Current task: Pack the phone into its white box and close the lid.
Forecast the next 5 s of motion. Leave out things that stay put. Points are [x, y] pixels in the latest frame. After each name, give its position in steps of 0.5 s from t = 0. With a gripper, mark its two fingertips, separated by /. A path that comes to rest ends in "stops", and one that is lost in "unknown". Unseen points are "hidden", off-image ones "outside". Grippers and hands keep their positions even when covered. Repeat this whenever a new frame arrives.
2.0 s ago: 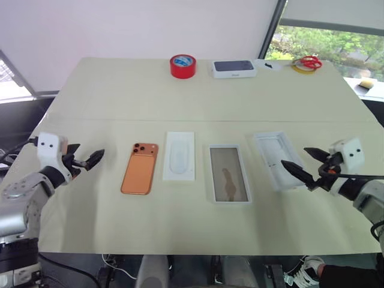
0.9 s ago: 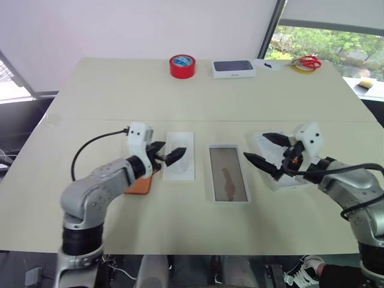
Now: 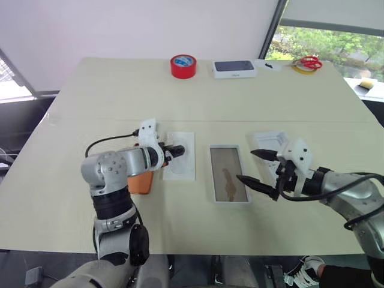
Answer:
white insert tray: [179, 156] [181, 153] [177, 141] [168, 124] [193, 145] [202, 156] [201, 157] [202, 156] [202, 155] stops
white box base: [229, 173] [229, 173] [229, 173] [208, 154] [206, 155] stops
left gripper: [185, 149]/[172, 152] [176, 153]/[173, 150] [167, 140]/[166, 139] [157, 123]/[155, 124] [183, 142]/[183, 147] [194, 146]/[189, 151] [186, 123]/[167, 127] [171, 136]/[153, 133] [161, 147]/[144, 141] [137, 151]/[119, 146] [130, 167]/[119, 172]
right gripper: [236, 175]/[250, 152] [224, 209]/[230, 179] [220, 203]/[223, 198] [199, 182]/[201, 178] [228, 173]/[237, 151] [230, 169]/[241, 146] [222, 145]/[227, 137] [209, 143]/[211, 141] [197, 142]/[199, 141] [179, 146]/[181, 145] [167, 170]/[169, 167]

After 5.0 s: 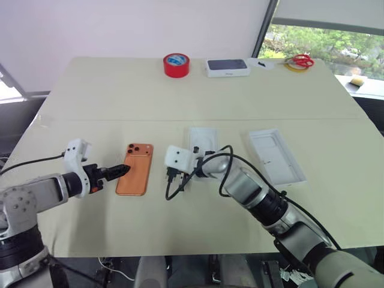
orange phone: [135, 169] [146, 169] [149, 166] [149, 166] [150, 167] [154, 167] [154, 167] [154, 167] [154, 165] [152, 164] [156, 155]
left gripper: [130, 167]/[119, 172] [153, 170]/[136, 175] [162, 168]/[143, 175] [158, 163]/[141, 171] [144, 164]/[138, 168] [148, 162]/[143, 166] [152, 162]/[143, 167] [157, 161]/[143, 167] [165, 161]/[151, 167] [157, 163]/[152, 166] [157, 154]/[153, 157]
right gripper: [167, 170]/[169, 167] [164, 173]/[165, 171] [164, 174]/[165, 171] [164, 174]/[165, 172] [168, 170]/[169, 168] [182, 156]/[184, 154] [174, 163]/[175, 161] [165, 169]/[166, 167] [164, 169]/[166, 167] [163, 169]/[164, 167] [177, 153]/[179, 151]

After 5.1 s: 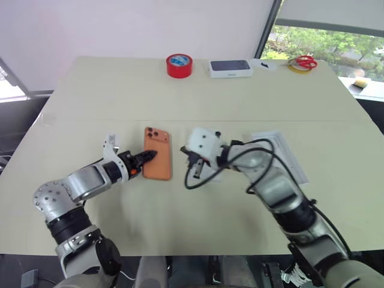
orange phone: [157, 154] [179, 147] [204, 151] [208, 153] [209, 154] [220, 160] [238, 171] [252, 179] stops
white box base: [207, 155] [208, 155] [209, 155] [209, 155] [209, 155] [220, 161] [238, 171] [253, 179] stops
white box lid with phone picture: [278, 159] [280, 160] [281, 161] [281, 161] [281, 161] [282, 161] [284, 162] [285, 162] [284, 162] [284, 162] [253, 155]
left gripper: [157, 152]/[154, 155] [179, 145]/[175, 148] [205, 146]/[201, 149] [203, 138]/[188, 146] [190, 148]/[184, 151] [203, 161]/[201, 163] [221, 170]/[218, 172] [230, 176]/[228, 176] [212, 167]/[210, 168] [210, 176]/[208, 177] [201, 165]/[199, 166]
right gripper: [180, 149]/[182, 148] [215, 149]/[216, 147] [246, 153]/[247, 151] [246, 153]/[248, 152] [232, 155]/[234, 153] [236, 162]/[237, 160] [255, 171]/[256, 169] [270, 178]/[273, 174] [273, 173]/[282, 163] [268, 170]/[269, 154] [240, 158]/[243, 150]

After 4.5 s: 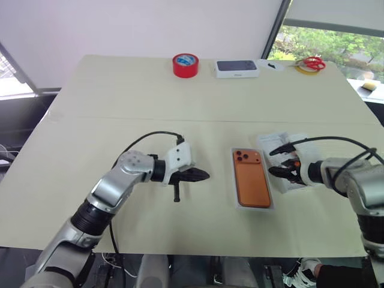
white box lid with phone picture: [284, 162] [253, 155] [222, 147] [221, 161] [243, 173] [243, 177] [245, 179] [253, 177] stops
left gripper: [210, 176]/[208, 177] [201, 165]/[199, 166] [192, 155]/[190, 156] [207, 158]/[206, 160] [236, 167]/[234, 168] [225, 177]/[223, 178] [220, 183]/[218, 184] [233, 175]/[231, 176] [232, 170]/[230, 171] [231, 174]/[229, 176] [232, 182]/[230, 184]
right gripper: [268, 170]/[269, 154] [240, 158]/[243, 150] [213, 145]/[218, 147] [222, 146]/[227, 149] [264, 140]/[268, 145] [266, 156]/[268, 157] [267, 168]/[268, 167] [265, 170]/[267, 168] [266, 171]/[268, 169] [266, 173]/[268, 171] [266, 176]/[268, 174]

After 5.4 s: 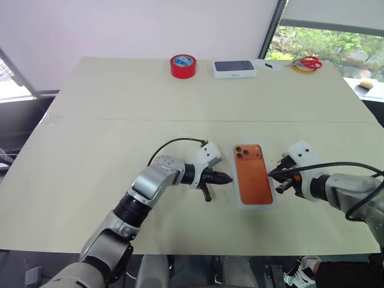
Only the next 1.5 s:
left gripper: [233, 180]/[231, 181] [236, 154]/[234, 155] [241, 158]/[239, 159] [166, 127]/[164, 128]
right gripper: [268, 175]/[269, 173] [277, 169]/[279, 167] [256, 186]/[258, 184] [275, 137]/[277, 136]

